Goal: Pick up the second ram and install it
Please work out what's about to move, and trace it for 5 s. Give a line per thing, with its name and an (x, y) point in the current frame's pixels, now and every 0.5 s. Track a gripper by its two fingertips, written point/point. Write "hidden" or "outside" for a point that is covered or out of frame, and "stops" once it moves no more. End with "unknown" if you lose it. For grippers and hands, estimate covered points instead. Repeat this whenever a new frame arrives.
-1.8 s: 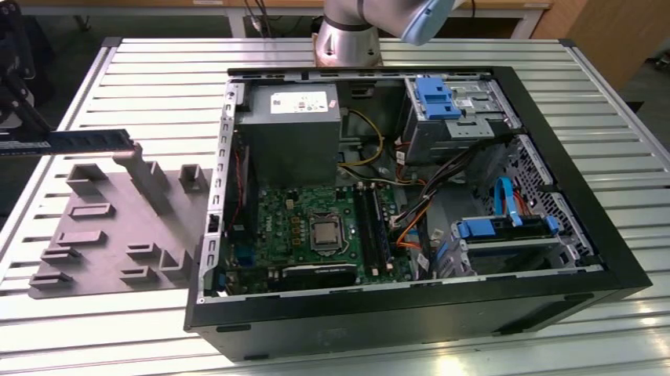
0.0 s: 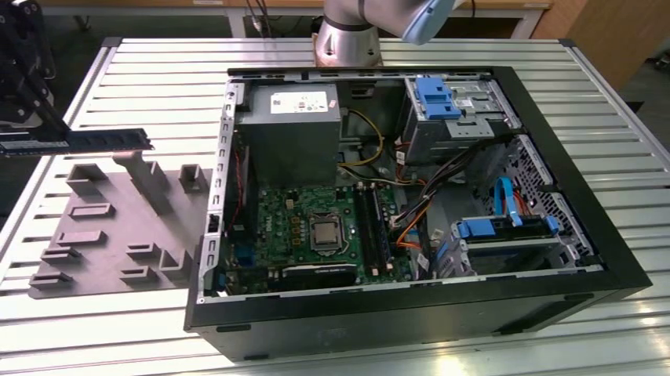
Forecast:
blue RAM stick: (70, 142) (76, 142) (82, 141) (88, 141) (92, 141) (99, 141) (107, 141) (114, 140) (121, 140) (128, 140) (136, 139)
gripper: (59, 143)/(59, 144) (65, 143)/(65, 144) (71, 143)/(70, 144) (77, 143)/(76, 144) (83, 142)/(82, 143) (89, 142)/(88, 143) (96, 142)/(95, 143) (103, 141)/(103, 143) (110, 141)/(110, 142) (117, 141)/(116, 142) (124, 141)/(123, 142)

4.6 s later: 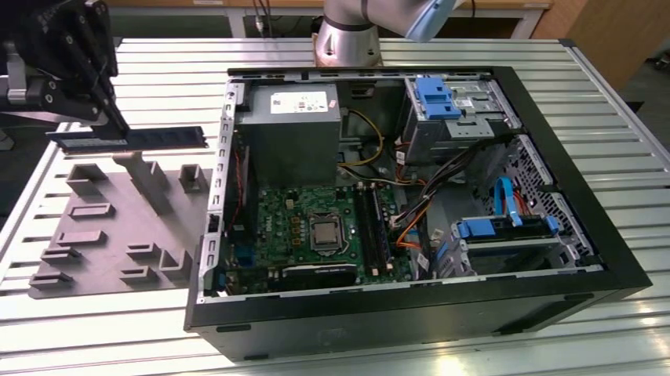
blue RAM stick: (130, 140) (137, 139) (144, 139) (152, 139) (159, 139) (166, 139) (174, 139) (181, 138) (188, 138) (196, 138) (204, 138)
gripper: (118, 141)/(118, 142) (125, 141)/(125, 142) (133, 140)/(133, 141) (141, 140)/(141, 141) (149, 140)/(148, 141) (156, 139)/(156, 141) (163, 139)/(162, 140) (169, 139)/(169, 140) (176, 139)/(176, 140) (185, 139)/(185, 140) (195, 138)/(194, 140)

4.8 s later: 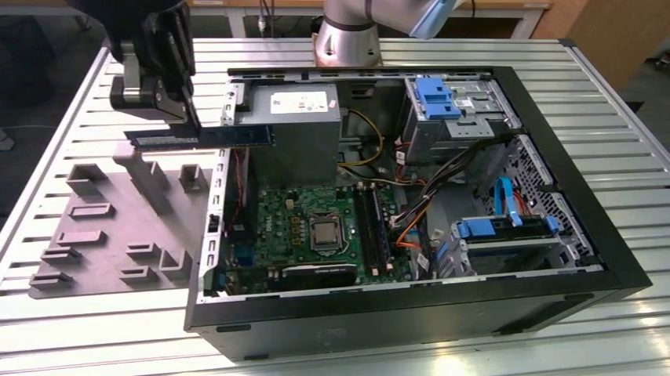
blue RAM stick: (201, 138) (209, 138) (218, 138) (226, 138) (235, 138) (243, 138) (251, 138) (258, 138) (266, 138) (274, 138) (281, 137)
gripper: (191, 138)/(190, 140) (200, 138)/(200, 139) (208, 138)/(208, 139) (217, 138)/(217, 139) (225, 138)/(225, 139) (234, 138)/(234, 139) (242, 138)/(241, 139) (249, 138)/(249, 139) (257, 137)/(257, 139) (265, 137)/(265, 138) (273, 137)/(273, 138)

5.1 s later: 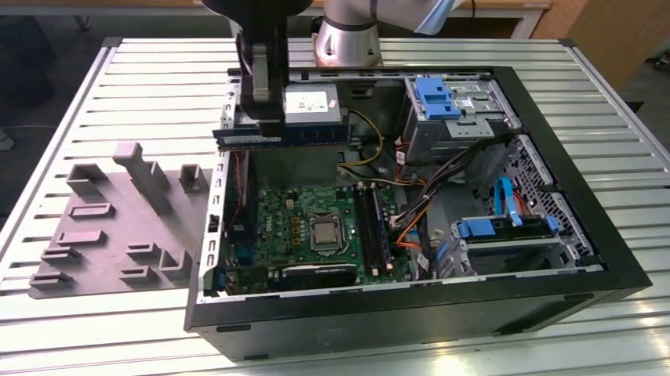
blue RAM stick: (283, 137) (288, 137) (294, 137) (299, 137) (305, 137) (309, 139) (312, 141) (316, 143) (319, 145) (325, 150) (332, 153)
gripper: (275, 137)/(275, 138) (282, 137)/(282, 138) (290, 137)/(290, 138) (296, 137)/(296, 138) (297, 137)/(297, 138) (300, 137)/(300, 138) (303, 138)/(304, 139) (307, 140)/(307, 141) (312, 145)/(312, 146) (319, 149)/(319, 150) (325, 153)/(325, 154)

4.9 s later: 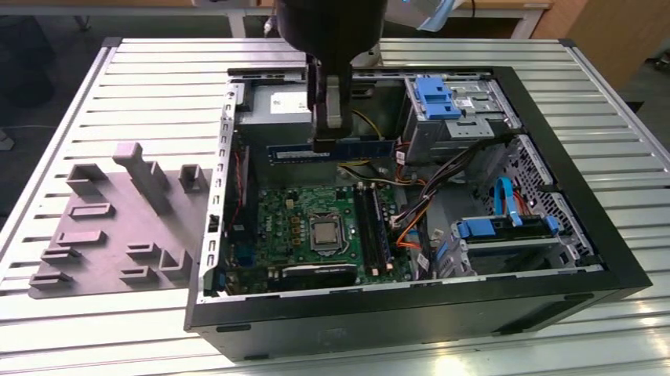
blue RAM stick: (331, 153) (335, 156) (339, 160) (342, 164) (344, 167) (345, 171) (345, 173) stops
gripper: (324, 152)/(324, 153) (329, 156)/(329, 157) (333, 160)/(333, 161) (336, 164)/(336, 165) (338, 168)/(338, 169) (339, 171)/(339, 172) stops

